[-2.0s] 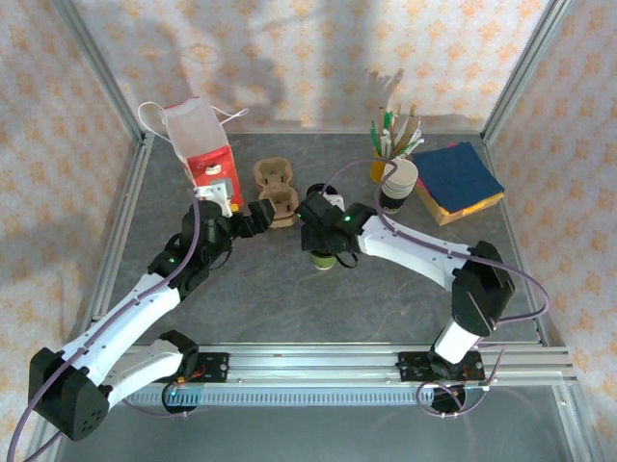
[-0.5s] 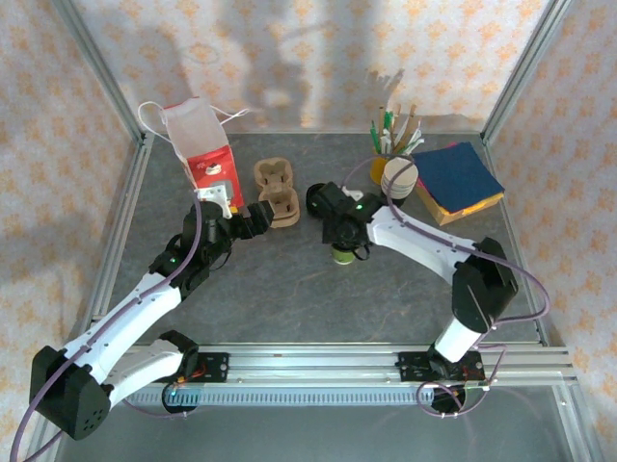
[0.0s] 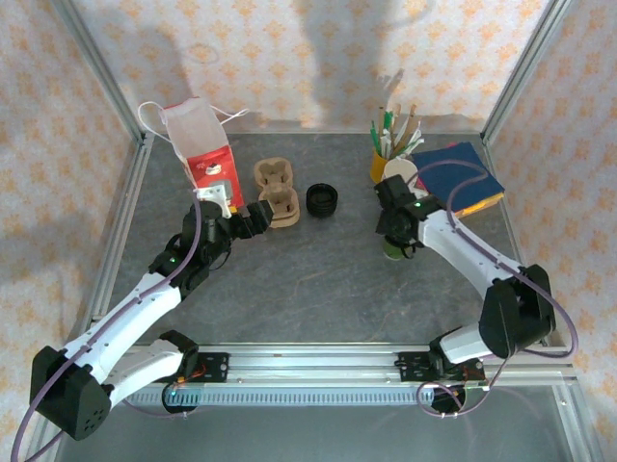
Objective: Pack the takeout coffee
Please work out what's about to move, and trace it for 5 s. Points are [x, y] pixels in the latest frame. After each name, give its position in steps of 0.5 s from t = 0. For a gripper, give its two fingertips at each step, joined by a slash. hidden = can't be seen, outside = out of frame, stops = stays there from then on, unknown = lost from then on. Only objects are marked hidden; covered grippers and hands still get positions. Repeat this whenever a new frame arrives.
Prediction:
green coffee cup with black lid: [396, 242] [433, 238] [444, 234] stops
robot's left gripper: [235, 208]/[265, 202] [235, 208]/[265, 202] [235, 208]/[266, 202] [236, 209]/[266, 202] [236, 209]/[267, 202] [236, 209]/[267, 202] [240, 204]/[270, 197] [250, 210]/[274, 202] [252, 216]/[267, 208] [256, 213]/[266, 207] [259, 212]/[268, 206]
robot's right gripper: [389, 227]/[414, 234] [430, 220]/[453, 233] [444, 213]/[467, 229] [442, 211]/[467, 227] [440, 212]/[467, 229] [442, 194]/[468, 213] [401, 176]/[421, 189] [336, 201]/[355, 206] [314, 221]/[333, 225] stops

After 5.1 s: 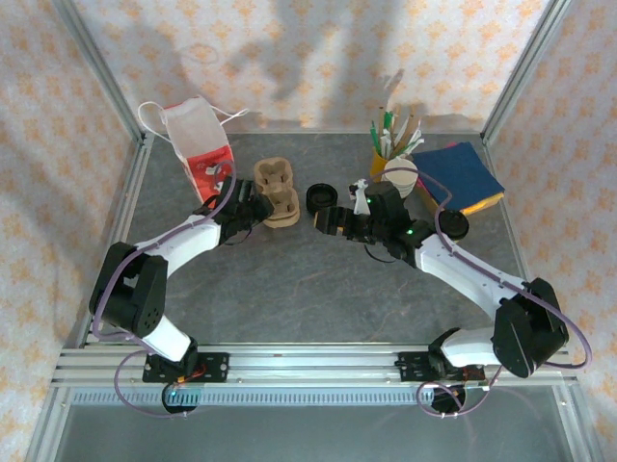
brown pulp cup carrier: [277, 192] [277, 192] [278, 188] [282, 177] [289, 190] [297, 211] [306, 231] [308, 235] [308, 234] [311, 235] [314, 237]
robot's left gripper: [258, 212]/[268, 206] [262, 211]/[269, 206] [267, 209]/[270, 207] [269, 198]/[269, 198] [275, 212]/[276, 212] [279, 236]/[280, 236] [280, 238]/[281, 238] [280, 237]/[281, 237] [280, 237]/[281, 237] [280, 236]/[281, 236] [272, 227]/[289, 229]
robot's right gripper: [317, 221]/[337, 225] [317, 221]/[338, 225] [317, 221]/[338, 225] [321, 218]/[343, 221] [322, 198]/[346, 194] [300, 221]/[323, 207] [301, 228]/[320, 212] [303, 236]/[319, 221] [302, 234]/[317, 220] [303, 233]/[316, 221] [311, 236]/[322, 226]

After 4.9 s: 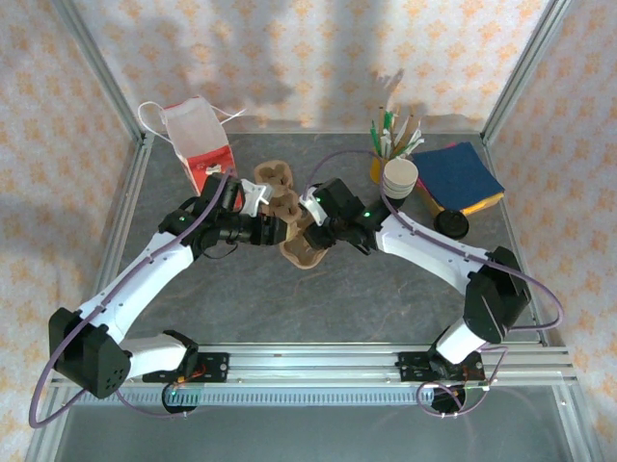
brown pulp cup carrier: [313, 236] [318, 240] [316, 242] [318, 242] [319, 244] [322, 242] [336, 236] [338, 230] [340, 225] [330, 225] [324, 234]
red and white paper bag: [202, 158] [202, 158] [202, 158] [202, 158] [200, 159] [194, 196] [239, 218] [269, 231] [299, 244] [314, 251] [312, 248]
robot's left gripper: [277, 230]/[289, 231] [178, 164]/[204, 152] [160, 152]/[179, 140] [169, 151]/[178, 146] [174, 153]/[174, 152] [170, 183]/[171, 182] [210, 213]/[211, 213] [251, 235]/[252, 235] [283, 235]/[284, 235] [294, 237]/[295, 237] [291, 235]/[292, 235]
robot's right gripper: [310, 235]/[321, 225] [314, 242]/[325, 233] [312, 243]/[323, 234] [313, 245]/[323, 236] [314, 246]/[324, 237] [317, 244]/[328, 235] [329, 238]/[340, 229] [347, 234]/[357, 225] [343, 220]/[353, 211] [320, 228]/[330, 218] [315, 237]/[324, 227]

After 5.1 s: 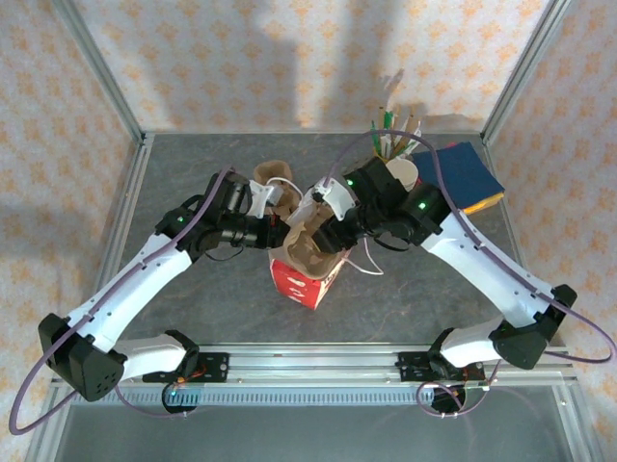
robot's left gripper: [292, 236]/[292, 236] [293, 239]/[293, 239] [292, 239]/[292, 239] [291, 239]/[292, 239] [290, 239]/[291, 239] [289, 238]/[290, 238] [289, 237]/[290, 238] [289, 238]/[290, 238] [290, 237]/[291, 237] [275, 222]/[284, 223] [282, 220]/[287, 221]
robot's right gripper: [315, 239]/[325, 229] [317, 239]/[328, 229] [321, 247]/[331, 237] [318, 248]/[328, 238] [318, 248]/[328, 238] [318, 248]/[329, 239] [321, 243]/[331, 232] [325, 233]/[336, 222] [322, 233]/[333, 222] stops

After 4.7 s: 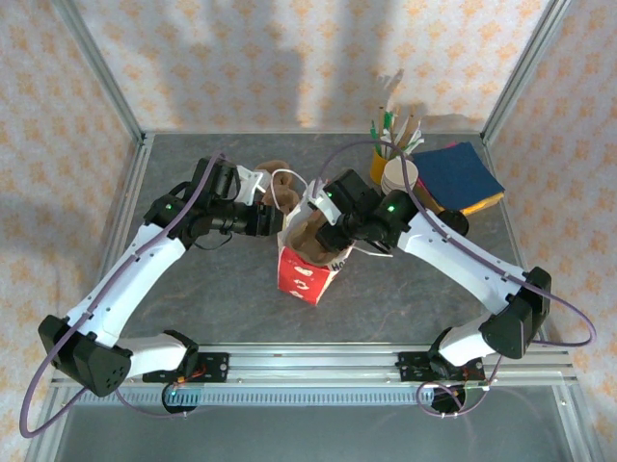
brown pulp cup carrier: [324, 230] [322, 236] [321, 238] [319, 241] [318, 242] [317, 245] [318, 250] [318, 254] stops
robot's left gripper: [275, 221]/[285, 222] [284, 220]/[287, 220] [285, 220]/[287, 221] [285, 224]/[289, 225] [288, 225]/[288, 225] [287, 224]/[287, 224] [287, 224]/[288, 224] [287, 224]/[288, 224] [276, 216]/[291, 218] [248, 181]/[269, 187] [247, 186]/[269, 192]
robot's right gripper: [324, 236]/[335, 226] [319, 239]/[328, 227] [315, 247]/[323, 235] [315, 251]/[323, 239] [314, 254]/[323, 241] [312, 259]/[323, 243] [308, 258]/[322, 237] [297, 242]/[315, 222] [313, 199]/[338, 198] [344, 213]/[366, 221] [354, 213]/[360, 215]

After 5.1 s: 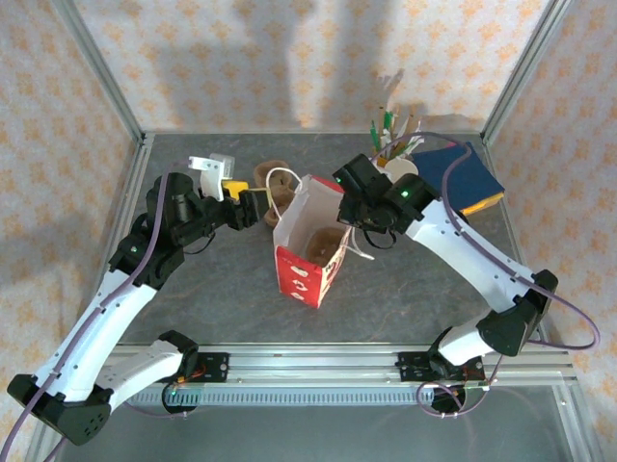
red and white paper bag: [312, 241] [314, 252] [312, 268] [303, 249] [304, 248] [305, 247] [307, 246] [308, 246] [309, 245] [316, 246] [321, 246]
robot's left gripper: [246, 185]/[268, 191] [221, 171]/[246, 177] [211, 167]/[237, 173] [219, 161]/[243, 165] [302, 177]/[316, 179] [319, 229]/[325, 229] [321, 253]/[324, 254] [325, 261]/[327, 261] [327, 263]/[328, 263] [329, 270]/[330, 270] [334, 276]/[335, 276]
robot's right gripper: [353, 213]/[355, 214] [342, 217]/[343, 217] [338, 221]/[338, 221] [335, 216]/[335, 216] [342, 212]/[342, 212] [345, 214]/[345, 214] [349, 214]/[349, 214] stops

